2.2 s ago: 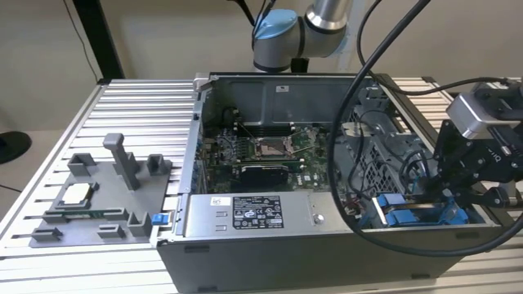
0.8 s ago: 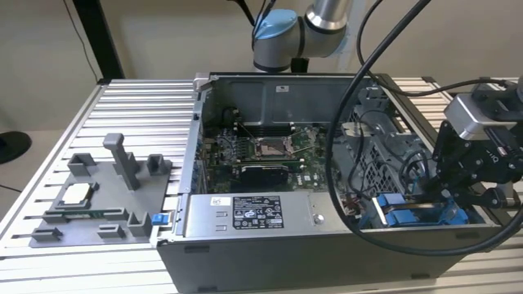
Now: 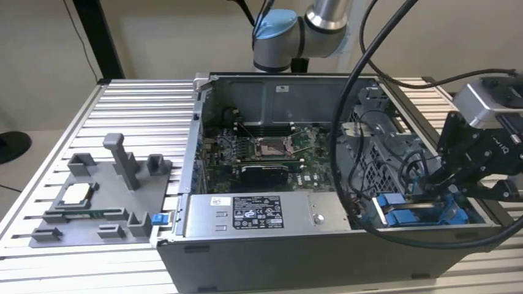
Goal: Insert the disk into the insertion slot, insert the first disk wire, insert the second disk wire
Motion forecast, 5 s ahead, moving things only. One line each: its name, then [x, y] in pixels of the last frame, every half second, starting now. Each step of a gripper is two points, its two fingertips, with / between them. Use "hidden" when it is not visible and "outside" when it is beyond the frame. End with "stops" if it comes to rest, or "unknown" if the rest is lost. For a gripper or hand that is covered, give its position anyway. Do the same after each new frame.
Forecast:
gripper: [430, 156]/[459, 208] [437, 146]/[468, 199] [438, 145]/[469, 198] [441, 145]/[474, 198] [447, 145]/[481, 198] [451, 145]/[486, 197] [454, 145]/[492, 198] [456, 145]/[496, 198] [458, 145]/[498, 197] [457, 146]/[497, 199] [456, 145]/[494, 197]

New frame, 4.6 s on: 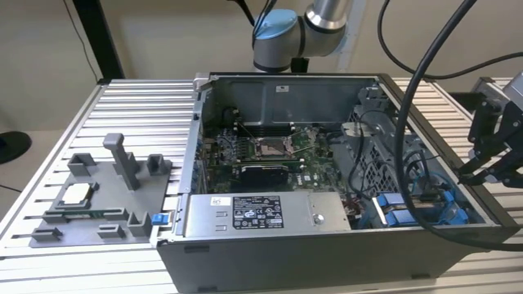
gripper: [457, 146]/[496, 199] [455, 145]/[493, 197] [466, 174]/[466, 174] [465, 173]/[465, 173] [465, 172]/[465, 172] [455, 143]/[490, 195] [455, 141]/[488, 194] [456, 140]/[487, 193] [464, 168]/[464, 168] stops

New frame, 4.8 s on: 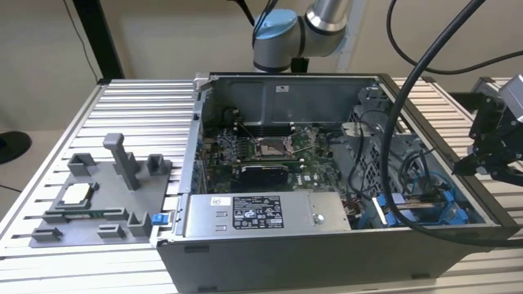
black disk cable: [408, 163] [405, 160] [402, 158] [398, 156] [393, 154] [389, 151] [387, 151] [387, 151] stops
gripper: [464, 168]/[464, 168] [459, 164]/[459, 164] [451, 162]/[451, 162] [442, 162]/[442, 162] [431, 162]/[431, 162] [420, 163]/[420, 163] [415, 163]/[415, 163] [415, 163]/[415, 163] [415, 163]/[415, 163] [416, 168]/[416, 168] [418, 173]/[418, 173]

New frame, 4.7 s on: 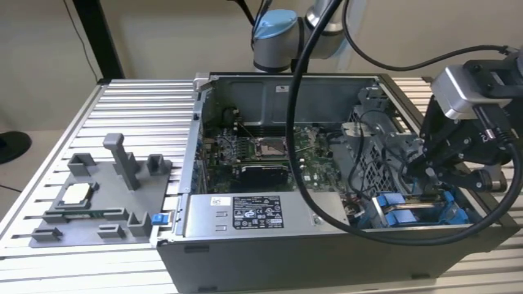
black disk cable: [387, 154] [388, 155] [389, 157] [390, 159] [391, 161] stops
gripper: [416, 170]/[416, 170] [419, 174]/[419, 174] [420, 178]/[420, 178] [420, 181]/[420, 181] [420, 182]/[420, 182] [420, 182]/[420, 182] [420, 182]/[420, 182] [420, 183]/[420, 183] [423, 185]/[423, 185] stops

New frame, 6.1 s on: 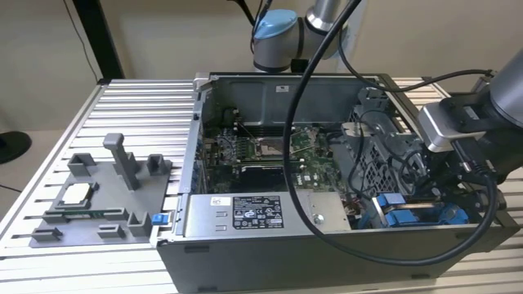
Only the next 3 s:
gripper: [425, 189]/[425, 189] [424, 189]/[424, 189] [424, 190]/[424, 190] [424, 191]/[424, 191] [420, 193]/[420, 193] [411, 165]/[438, 218] [412, 161]/[438, 215]

